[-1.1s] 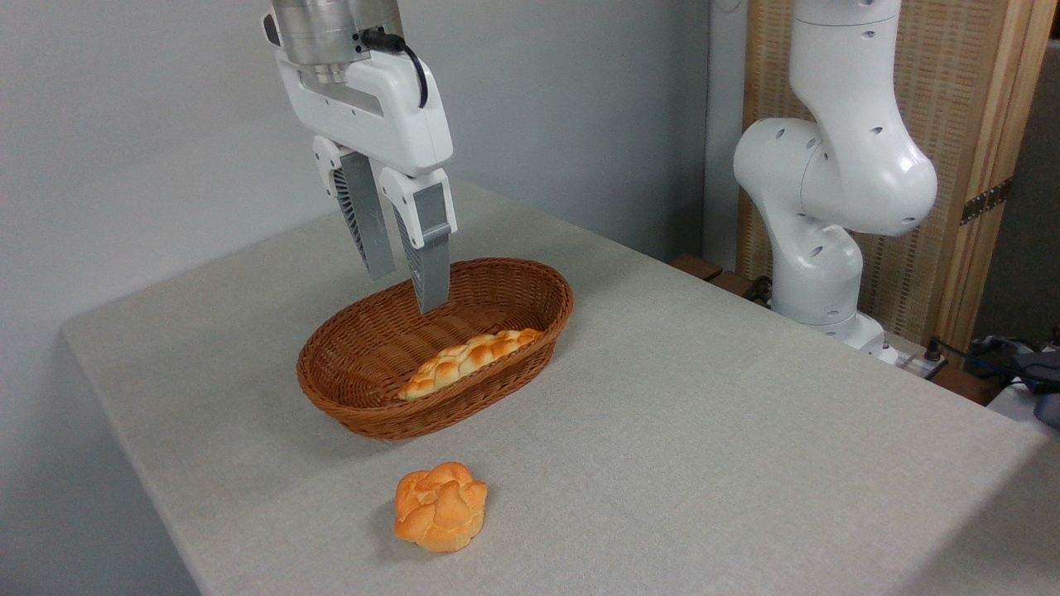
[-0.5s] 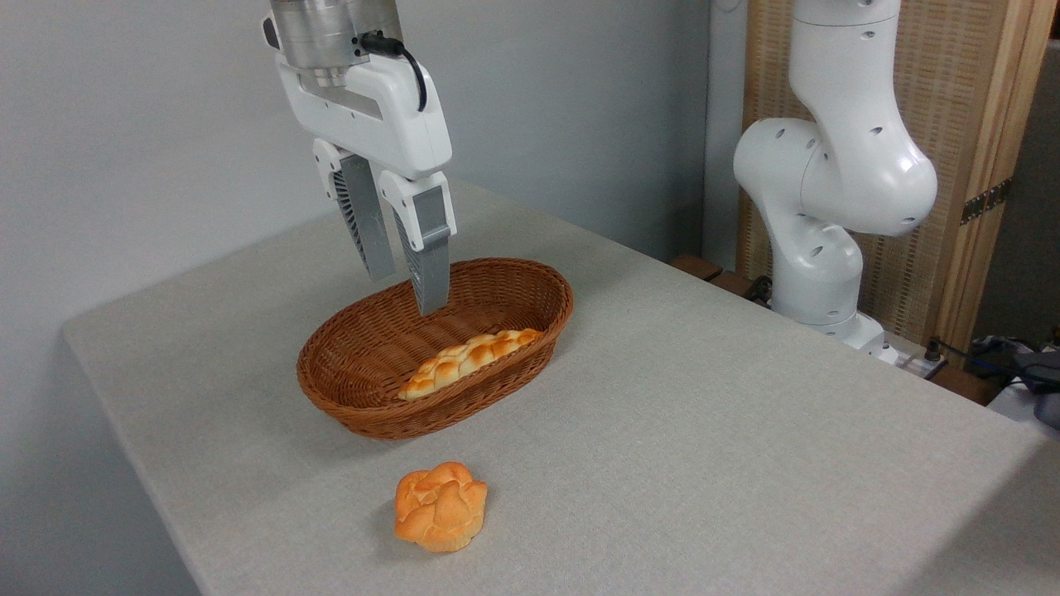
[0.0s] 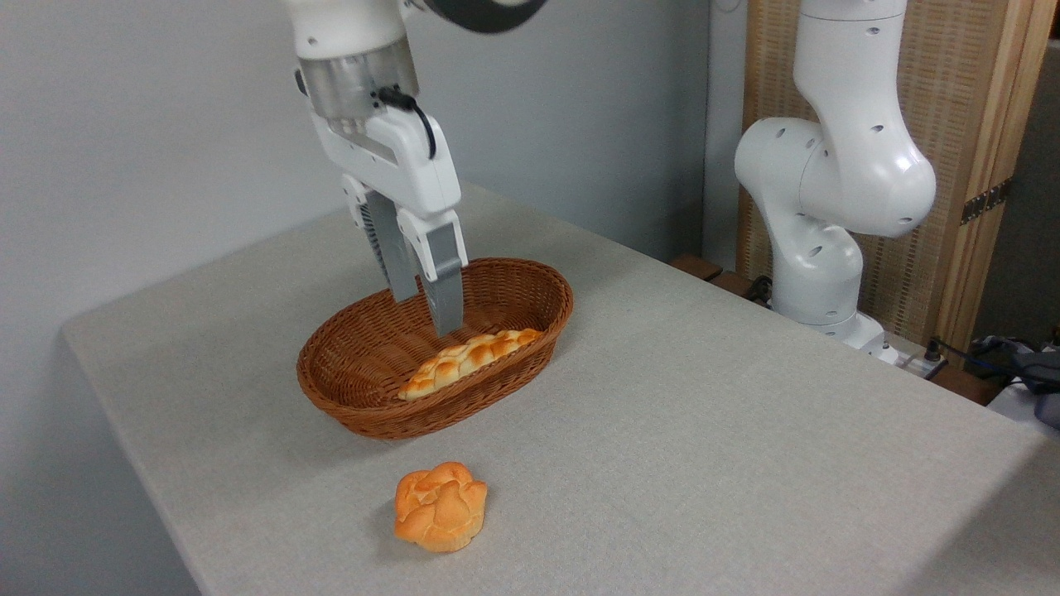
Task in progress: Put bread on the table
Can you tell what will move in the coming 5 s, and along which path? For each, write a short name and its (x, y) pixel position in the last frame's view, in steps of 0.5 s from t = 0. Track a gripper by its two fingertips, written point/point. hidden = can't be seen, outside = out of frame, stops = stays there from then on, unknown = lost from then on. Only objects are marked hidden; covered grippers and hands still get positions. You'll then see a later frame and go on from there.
long braided bread loaf: (469, 368) (469, 368) (469, 368) (469, 369) (468, 369) (465, 360) (461, 344) (457, 328) (504, 356) (585, 414) (599, 440)
robot gripper: (406, 298)/(449, 331) (439, 323)/(470, 356) (459, 341)/(485, 374) (465, 357)/(489, 384) (467, 359)/(488, 383) (464, 347)/(484, 370) (458, 327)/(478, 350) (453, 308)/(473, 329) (496, 332)/(522, 355) (573, 385)/(609, 411) (580, 406)/(626, 439)

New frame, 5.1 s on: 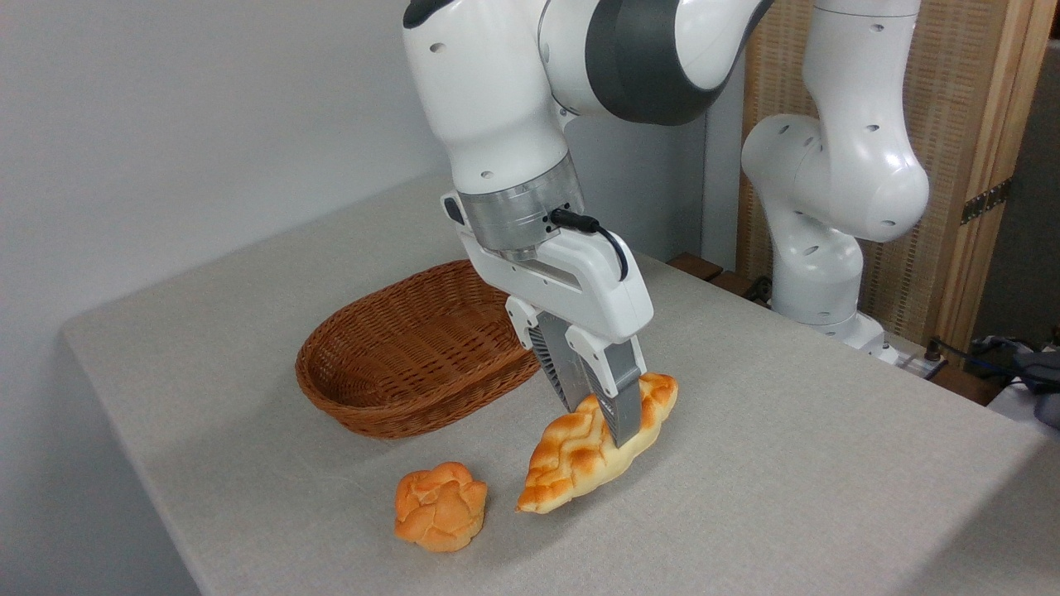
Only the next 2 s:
long braided bread loaf: (598, 444) (595, 466) (593, 480) stops
robot gripper: (578, 409)/(626, 444) (576, 406)/(632, 443) (551, 391)/(611, 425) (458, 331)/(517, 362) (373, 272)/(432, 303)

